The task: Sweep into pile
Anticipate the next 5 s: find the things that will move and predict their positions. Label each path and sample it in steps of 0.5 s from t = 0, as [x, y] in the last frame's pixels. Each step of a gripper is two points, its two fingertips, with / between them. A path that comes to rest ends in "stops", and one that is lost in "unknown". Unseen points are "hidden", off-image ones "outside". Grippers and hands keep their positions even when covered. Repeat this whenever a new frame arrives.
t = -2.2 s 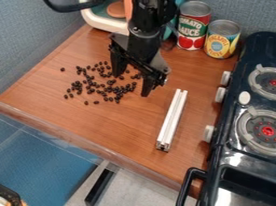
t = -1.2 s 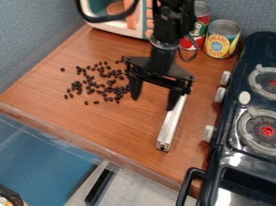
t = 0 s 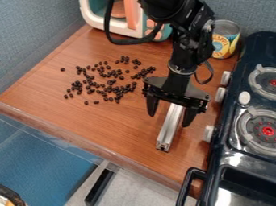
silver metal bar: [172, 120] [160, 104] [148, 89] [127, 76] [70, 75] [48, 81] [49, 91] [55, 97] [60, 101] [68, 98] [80, 94]
black robot gripper: [151, 116]/[185, 126] [144, 104]/[171, 111] [136, 92]/[158, 96] [119, 82]/[137, 83] [62, 81]/[81, 79] [41, 90]/[60, 85] [43, 100]/[61, 94] [48, 107]/[66, 101] [53, 111]/[71, 106] [61, 107]/[78, 103] [73, 102]/[90, 98]

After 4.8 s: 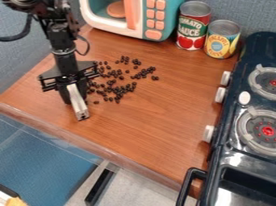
silver metal bar: [75, 95] [88, 91] [102, 86] [117, 81] [131, 77] [126, 70] [121, 64] [110, 61] [70, 69] [38, 77] [41, 80]
black beans: [111, 80] [115, 79] [121, 78] [129, 76] [139, 74] [143, 73] [147, 73] [150, 72] stops
black robot gripper: [68, 104]/[85, 99] [81, 100]/[98, 95] [94, 94]/[111, 90] [110, 89]/[125, 84] [124, 84]/[139, 80] [120, 79]/[136, 74] [115, 74]/[132, 68] [104, 72]/[122, 65] [63, 79]/[81, 75] [30, 86]/[49, 83] [33, 89]/[52, 87]

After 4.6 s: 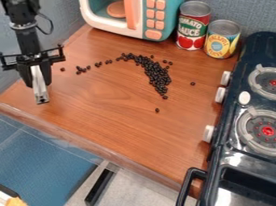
silver metal bar: [38, 78] [42, 80] [48, 82] [54, 83] [63, 78] [92, 77] [117, 77] [118, 69] [111, 57] [99, 52] [78, 76]
black robot gripper: [30, 87]/[48, 85] [34, 89]/[52, 88] [39, 90]/[57, 90] [45, 90]/[63, 89] [55, 85]/[72, 85] [84, 83]/[100, 83] [110, 83]/[126, 83] [110, 75]/[126, 74] [102, 65]/[120, 63] [91, 60]/[109, 58] [70, 84]/[88, 83]

